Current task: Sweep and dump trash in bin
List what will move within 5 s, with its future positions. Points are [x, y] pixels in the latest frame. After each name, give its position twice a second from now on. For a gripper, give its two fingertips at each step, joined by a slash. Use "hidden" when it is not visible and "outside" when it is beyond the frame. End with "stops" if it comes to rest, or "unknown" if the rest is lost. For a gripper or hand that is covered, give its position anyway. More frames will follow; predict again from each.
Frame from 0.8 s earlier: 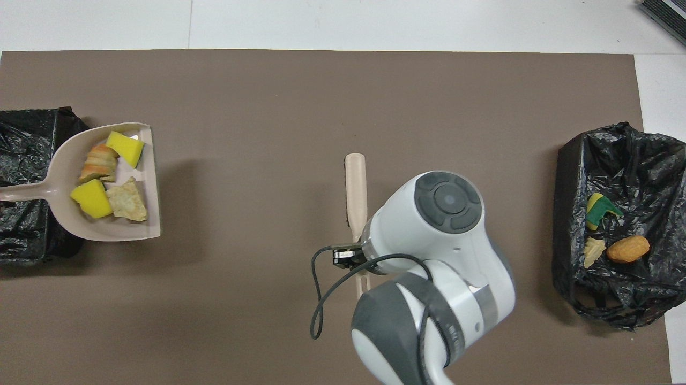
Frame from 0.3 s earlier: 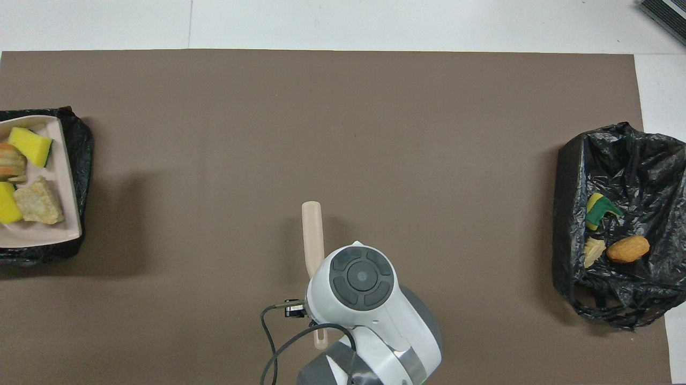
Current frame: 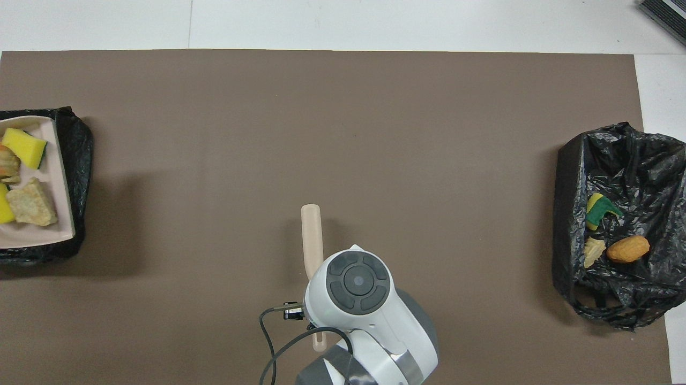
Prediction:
beige dustpan: [9, 183] hidden hidden hidden hidden hidden [13, 187] [34, 184] [177, 175] [230, 165] [283, 158]
beige hand brush: [315, 275] [304, 298] [304, 303] [304, 304] [305, 310] [311, 313] [313, 312] [314, 312] [317, 316] stops
yellow-green sponge: [24, 148] hidden hidden [38, 150] [38, 149] [39, 149] hidden hidden [39, 149] stops
yellow-green sponge: [1, 203] hidden hidden [1, 227] [2, 232] [3, 242] stops
striped bread piece: [3, 164] hidden hidden [4, 167] [18, 166] [23, 166] hidden hidden [23, 166] stops
robot's left gripper: outside outside outside outside outside outside outside outside [134, 225]/[121, 215] [227, 219]/[214, 212] [291, 218]/[277, 215]
robot's right gripper: [316, 315]/[304, 316] [313, 334]/[301, 335] [312, 335]/[300, 335] [312, 335]/[300, 336] [316, 346]/[305, 346] [319, 346]/[307, 346] [321, 345]/[309, 345] [322, 342]/[310, 343] [324, 342]/[309, 342] [328, 342]/[311, 343] [345, 344]/[324, 346]

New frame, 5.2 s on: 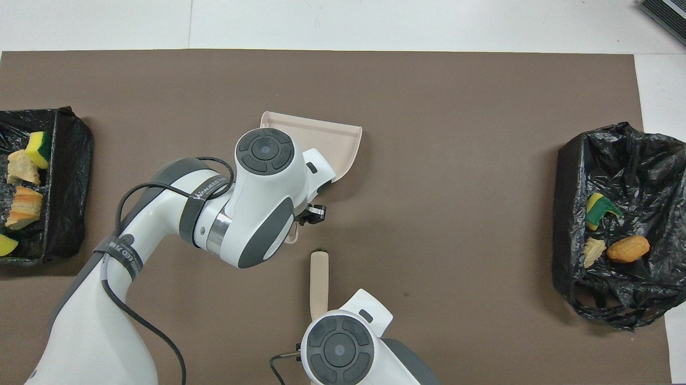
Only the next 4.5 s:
robot's left gripper: [302, 217]/[288, 215] [314, 212]/[300, 211] [318, 206]/[304, 206] [326, 202]/[291, 200] [283, 192]/[241, 194] [209, 186]/[166, 187] [145, 211]/[101, 209] [82, 242]/[28, 237] [30, 216]/outside [31, 195]/outside
robot's right gripper: [352, 345]/[329, 347] [389, 334]/[354, 336] [465, 318]/[424, 320] [579, 275]/[532, 270] [667, 249]/[606, 239] [678, 180]/[617, 169] [647, 151]/[588, 144] [623, 149]/[564, 143] [609, 151]/[550, 145] [619, 152]/[560, 145]

